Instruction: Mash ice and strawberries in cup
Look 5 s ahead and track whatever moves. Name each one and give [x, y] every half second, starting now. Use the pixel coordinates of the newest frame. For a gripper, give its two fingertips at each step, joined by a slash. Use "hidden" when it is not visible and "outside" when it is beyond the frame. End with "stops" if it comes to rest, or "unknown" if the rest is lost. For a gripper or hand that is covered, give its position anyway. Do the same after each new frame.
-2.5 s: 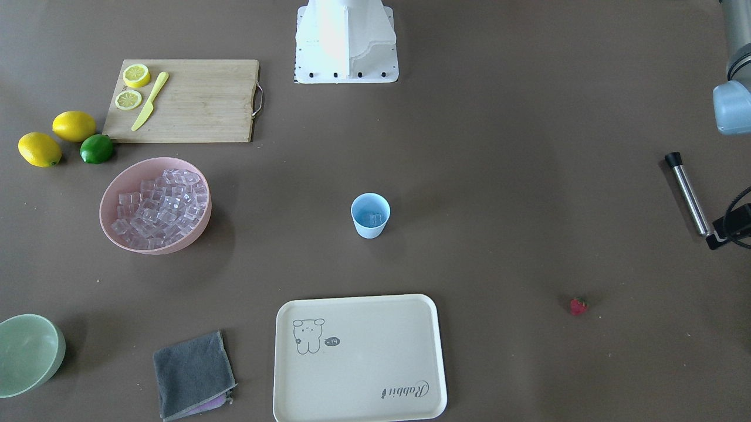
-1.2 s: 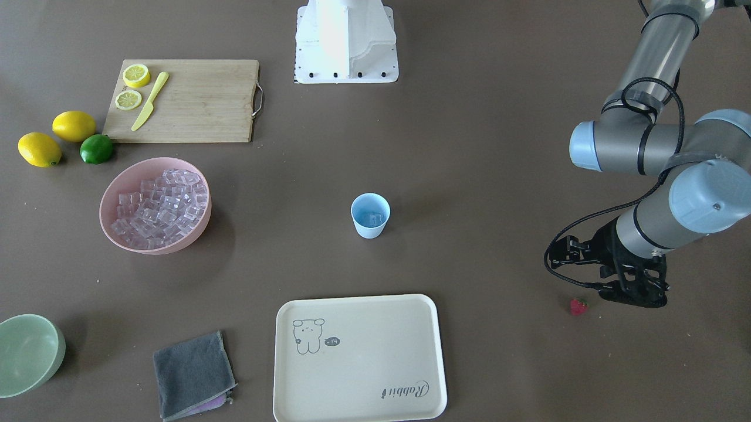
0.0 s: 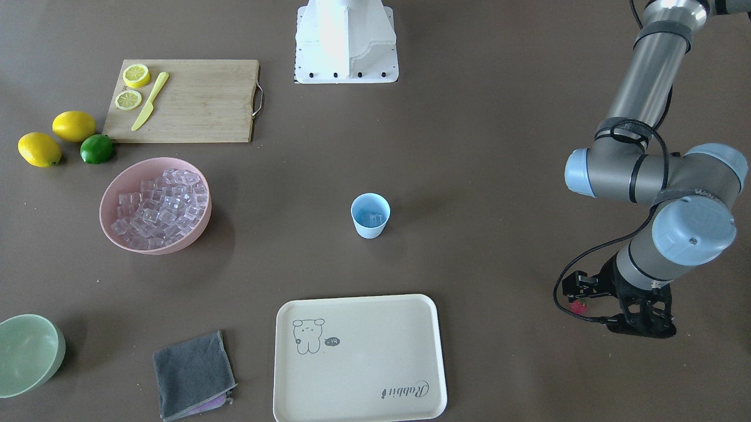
red strawberry: [577, 307] [577, 307] [577, 307] [575, 310] [573, 312] [569, 314] [498, 288] [434, 249] [371, 209] [366, 219] [365, 224]
robot's left gripper: [618, 303]/[571, 297] [620, 306]/[573, 304] [610, 305]/[566, 303] [597, 305]/[563, 302] [586, 307]/[569, 305] [574, 312]/[558, 310] [504, 293]/[488, 292] [414, 237]/[398, 237] [375, 207]/[360, 206] [375, 204]/[359, 204] [424, 200]/[382, 199]

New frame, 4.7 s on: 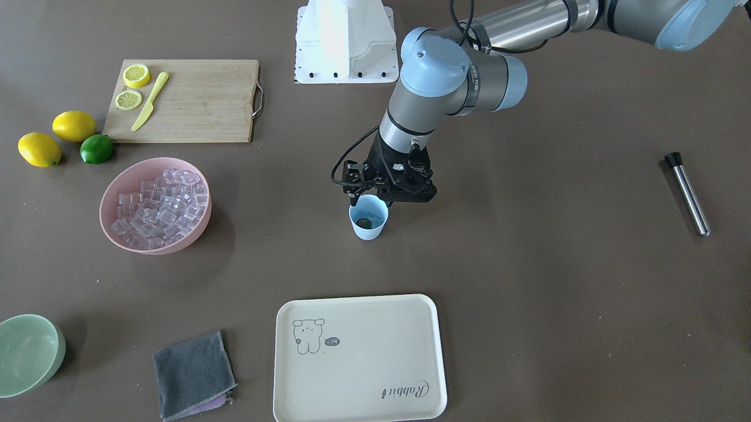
steel muddler with black tip: [688, 195] [688, 195] [688, 195] [688, 195] [688, 195] [688, 195] [687, 195] [684, 198] [682, 200] [616, 241] [548, 282]
robot's left gripper: [385, 203]/[356, 201] [473, 209]/[431, 208] [648, 243]/[604, 237] [747, 241]/[702, 237] [741, 214]/[703, 215] [718, 212]/[681, 214] [714, 211]/[679, 212] [698, 215]/[685, 215] [692, 222]/[681, 221] [669, 277]/[655, 274] [595, 315]/[577, 312]

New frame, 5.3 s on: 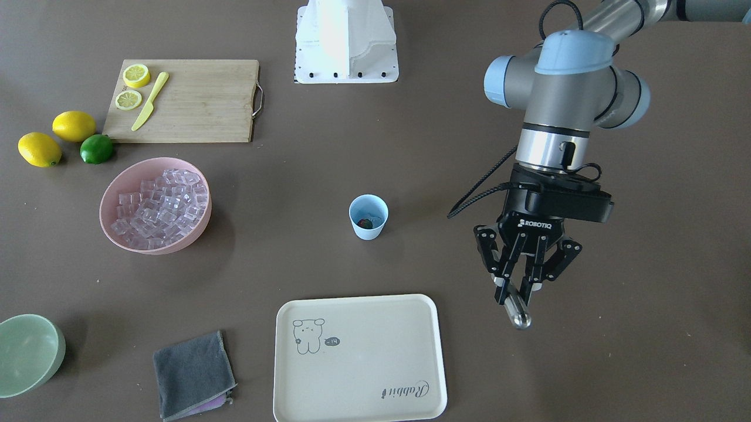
steel muddler with black tip: [513, 304] [453, 272] [393, 240] [377, 226] [373, 217] [373, 211] [374, 206] [375, 200] [372, 198] [368, 196] [365, 190]
robot's left gripper: [523, 307]/[504, 304] [443, 281]/[424, 277] [393, 250]/[374, 246] [383, 239]/[366, 234] [378, 228]/[361, 223] [383, 209]/[366, 206] [384, 198]/[367, 196] [385, 201]/[369, 199] [376, 195]/[360, 193] [375, 197]/[359, 195] [378, 201]/[362, 199]

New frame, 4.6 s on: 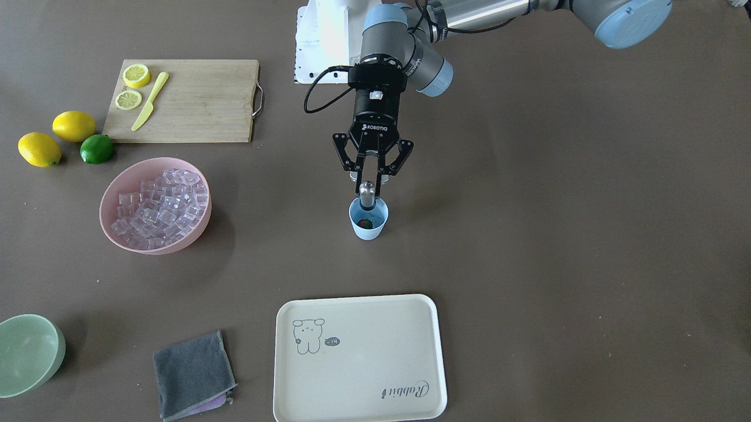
steel muddler with black tip: [367, 196] [365, 189] [363, 183] [365, 186] [367, 192] [370, 198] [391, 209] [417, 221] [533, 226] [605, 211] [649, 190]
robot's left gripper: [375, 198]/[359, 196] [377, 200]/[362, 199] [371, 184]/[354, 182] [371, 183]/[354, 181] [376, 195]/[359, 194] [378, 201]/[363, 199] [378, 197]/[361, 194] [417, 224]/[399, 218] [553, 263]/[536, 258] [639, 227]/[626, 224] [680, 199]/[669, 197]

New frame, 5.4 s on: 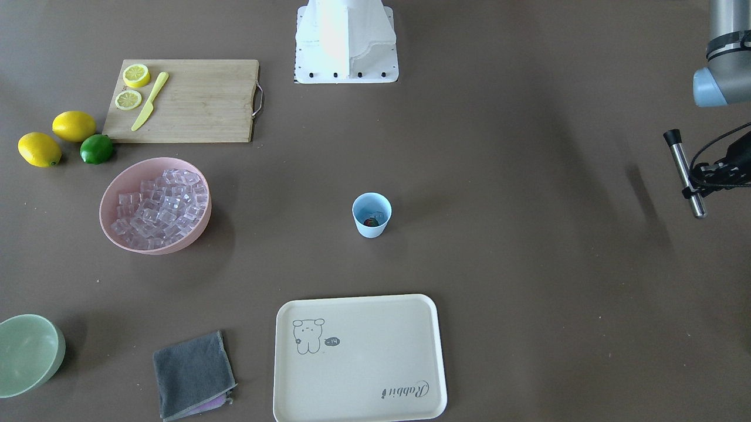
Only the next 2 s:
steel muddler with black tip: [684, 173] [679, 178] [675, 182] stops
robot's left gripper: [697, 196]/[686, 195] [701, 197]/[686, 196] [738, 210]/[702, 208] outside outside

